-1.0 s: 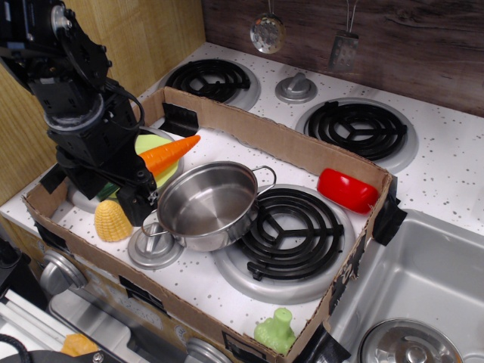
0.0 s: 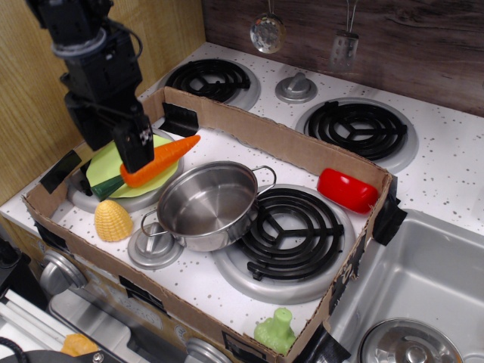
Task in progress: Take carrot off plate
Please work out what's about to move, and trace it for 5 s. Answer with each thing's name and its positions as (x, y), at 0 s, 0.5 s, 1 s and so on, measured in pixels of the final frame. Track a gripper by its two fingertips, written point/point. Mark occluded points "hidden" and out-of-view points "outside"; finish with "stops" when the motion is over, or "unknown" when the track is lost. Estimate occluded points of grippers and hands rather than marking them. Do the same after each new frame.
orange toy carrot with green stem: (149, 164) (149, 164) (149, 164) (149, 162) (148, 163) (155, 153) (162, 142) (192, 133) (240, 147) (270, 165) (316, 193)
black robot gripper: (98, 147)/(138, 169) (105, 150)/(140, 171) (111, 162)/(145, 183) (119, 165)/(148, 183) (123, 169)/(149, 185) (133, 158)/(166, 169) (143, 147)/(182, 154) (169, 142)/(213, 142) (216, 162)/(265, 157) (246, 177)/(294, 174) (293, 200)/(340, 200)

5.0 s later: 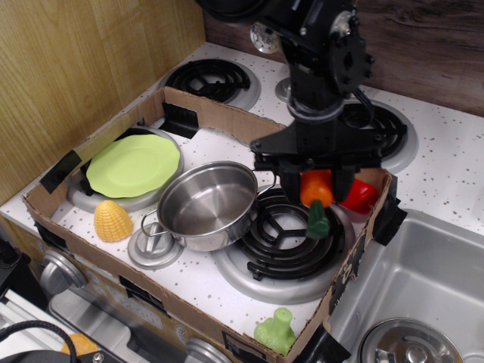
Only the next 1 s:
black robot gripper: (293, 200)/(340, 200) (283, 199)/(348, 198) (278, 197)/(350, 196)

